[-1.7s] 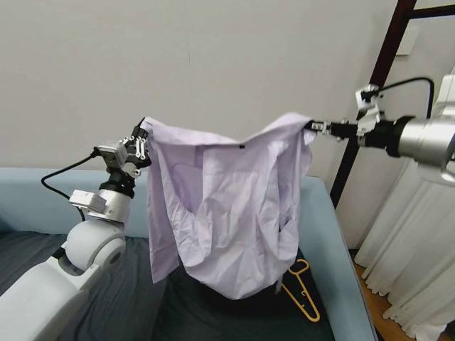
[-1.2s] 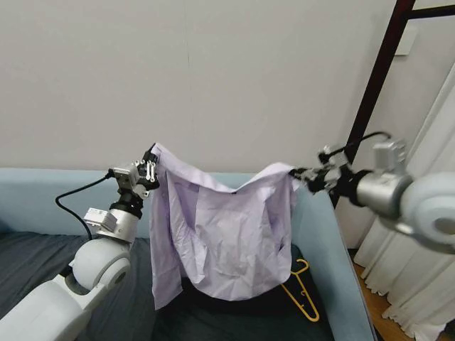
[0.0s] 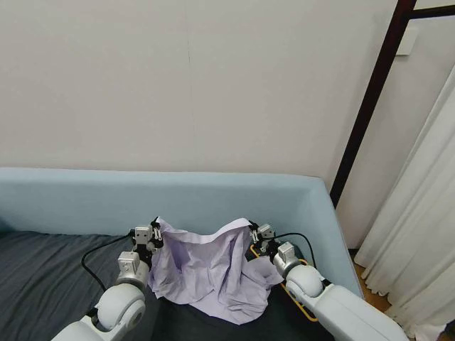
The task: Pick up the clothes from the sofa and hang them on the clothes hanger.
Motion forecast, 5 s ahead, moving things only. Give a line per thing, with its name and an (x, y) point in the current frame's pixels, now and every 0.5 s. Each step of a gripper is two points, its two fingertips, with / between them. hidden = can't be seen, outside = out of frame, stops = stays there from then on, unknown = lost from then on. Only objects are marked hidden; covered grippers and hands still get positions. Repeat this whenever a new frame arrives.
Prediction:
orange clothes hanger: (288, 280) (288, 280) (288, 280) (288, 280) (288, 280) (288, 280) (289, 280) (290, 264) (295, 230) (262, 252) (240, 268)
robot's left gripper: (157, 218)/(157, 218) (145, 223)/(145, 223) (147, 218)/(147, 218) (147, 217)/(147, 217) (145, 217)/(145, 217) (145, 218)/(145, 218) (145, 218)/(145, 218) (146, 217)/(146, 217) (150, 217)/(150, 217) (152, 213)/(152, 213) (155, 213)/(155, 213)
robot's right gripper: (250, 222)/(249, 222) (258, 232)/(246, 234) (306, 260)/(284, 263) (309, 273)/(287, 276) (312, 280)/(291, 282) (312, 283)/(298, 285) (305, 288)/(304, 288) (305, 275)/(304, 276) (323, 230)/(322, 231) (288, 254)/(287, 255) (267, 274)/(266, 275)

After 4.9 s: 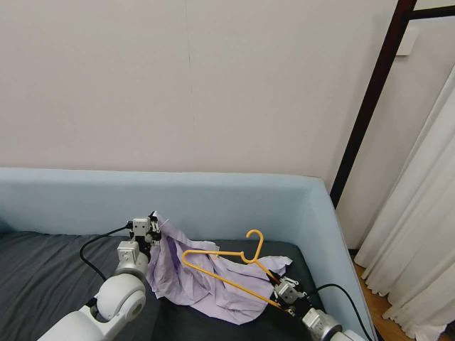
lavender shirt: (210, 275) (211, 275) (212, 275) (213, 276) (210, 276) (203, 269) (203, 274) (204, 278) (199, 274) (194, 270) (193, 267)
orange clothes hanger: (242, 270) (233, 260) (225, 250) (217, 240) (208, 244) (199, 235) (196, 247) (191, 260) (192, 249) (191, 241) (193, 236)
robot's left gripper: (154, 213)/(154, 213) (158, 213)/(159, 213) (162, 217)/(162, 217) (177, 235)/(177, 235) (182, 241)/(182, 241) (190, 256)/(190, 256) (190, 251)/(190, 251) (194, 249)/(194, 249) (192, 259)/(192, 259) (190, 270)/(190, 270) (177, 262)/(184, 264)
robot's right gripper: (270, 273)/(269, 274) (257, 260)/(256, 261) (253, 254)/(252, 255) (239, 243)/(238, 244) (231, 246)/(230, 246) (225, 240)/(224, 241) (222, 244)/(221, 245) (216, 257)/(215, 258) (218, 247)/(217, 248) (222, 238)/(221, 239) (223, 231)/(222, 232)

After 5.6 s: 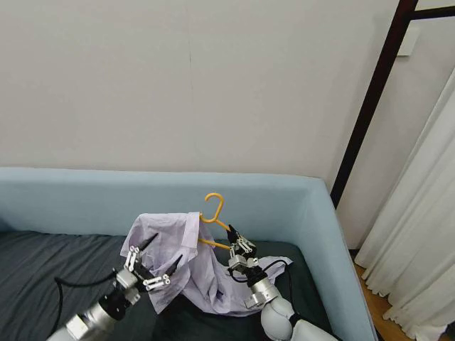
lavender shirt: (197, 264) (191, 269) (184, 275) (178, 280) stops
orange clothes hanger: (200, 230) (190, 236) (180, 242) (170, 248) (170, 248) (170, 247) (167, 246) (161, 245) stops
robot's left gripper: (157, 236)/(179, 256) (141, 214)/(152, 241) (139, 235)/(140, 263) (146, 240)/(146, 266) (147, 250)/(146, 262) (151, 253)/(151, 254) (149, 254)/(149, 255) (141, 254)/(141, 254) stops
robot's right gripper: (230, 228)/(229, 229) (215, 239)/(214, 239) (203, 240)/(202, 241) (199, 240)/(198, 241) (198, 239)/(197, 240) (199, 237)/(198, 238) (204, 233)/(197, 239) (215, 246)/(198, 263) (231, 250)/(215, 264) (231, 254)/(219, 268) (233, 263)/(222, 279)

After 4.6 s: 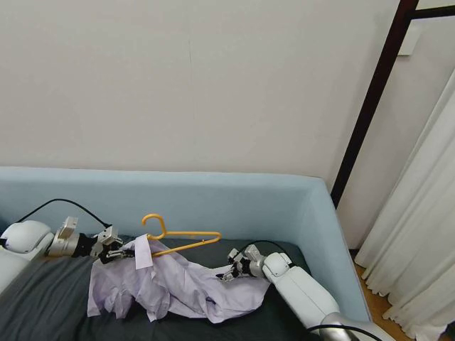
lavender shirt: (179, 283) (180, 283) (180, 283) (180, 282) (183, 276) (185, 270) (187, 264) (188, 259) (190, 255) (187, 248) (186, 245)
orange clothes hanger: (159, 243) (162, 244) (162, 245) (162, 244) (159, 248) (158, 244) (157, 237) (156, 230) (165, 229) (170, 208) (170, 202)
robot's left gripper: (140, 252)/(140, 252) (144, 253)/(144, 253) (144, 254)/(144, 254) (143, 253)/(143, 253) (142, 256)/(142, 257) (134, 255)/(134, 256) (138, 250)/(138, 251) (139, 242)/(139, 242) (145, 245)/(145, 246) (155, 220)/(155, 221) (152, 212)/(152, 212)
robot's right gripper: (230, 258)/(218, 273) (233, 263)/(221, 279) (227, 270)/(222, 277) (228, 272)/(228, 272) (240, 233)/(240, 233) (244, 200)/(244, 200) (246, 189)/(246, 189) (243, 197)/(243, 197) (237, 195)/(237, 195) (223, 263)/(223, 263) (220, 288)/(218, 300)

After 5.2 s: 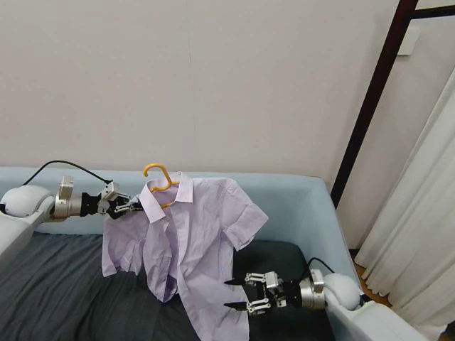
lavender shirt: (186, 242) (184, 242) (199, 248) (209, 252) (210, 253) (212, 256) (215, 258) (223, 237) (239, 223) (238, 213) (235, 208)
orange clothes hanger: (168, 193) (168, 193) (187, 202) (200, 207) (202, 208) (204, 211) (208, 215) (217, 181) (226, 163) (225, 149) (224, 145)
robot's left gripper: (149, 205)/(149, 205) (151, 203)/(151, 203) (167, 209)/(167, 210) (184, 213)/(184, 213) (183, 211)/(183, 211) (186, 216)/(186, 216) (190, 215)/(190, 216) (193, 160)/(194, 172) (164, 128)/(167, 148) (159, 152)/(164, 171) (201, 196)/(216, 214)
robot's right gripper: (228, 284)/(227, 303) (241, 199)/(226, 222) (247, 191)/(237, 216) (246, 195)/(238, 219) (245, 201)/(238, 223) (240, 214)/(238, 223) (240, 222)/(240, 224) (251, 197)/(250, 199) (267, 169)/(266, 171) (263, 153)/(263, 155) (263, 149)/(263, 151)

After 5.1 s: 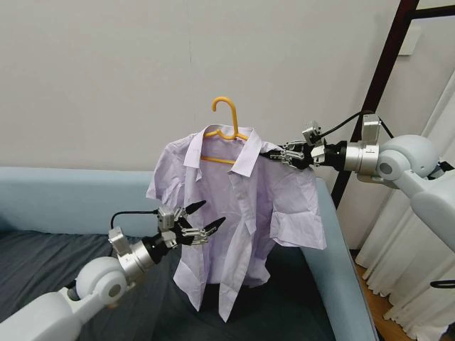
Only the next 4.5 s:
lavender shirt: (235, 207) (237, 212) (242, 208) (247, 208) (244, 212) (246, 210) (251, 210) stops
orange clothes hanger: (224, 145) (227, 148) (235, 147) (240, 146) (241, 145) (239, 144) (243, 143) (242, 147) stops
robot's left gripper: (204, 203)/(222, 218) (229, 207)/(250, 220) (256, 214)/(266, 219) (253, 205)/(253, 205) (220, 171)/(220, 171) (241, 194)/(241, 194) (221, 201)/(231, 206) (201, 179)/(225, 186) (210, 171)/(228, 176) (219, 170)/(223, 171)
robot's right gripper: (263, 151)/(262, 152) (265, 154)/(264, 156) (271, 153)/(270, 155) (276, 152)/(275, 154) (276, 152)/(275, 153) (274, 150)/(273, 152) (280, 149)/(279, 150) (278, 153)/(277, 154) stops

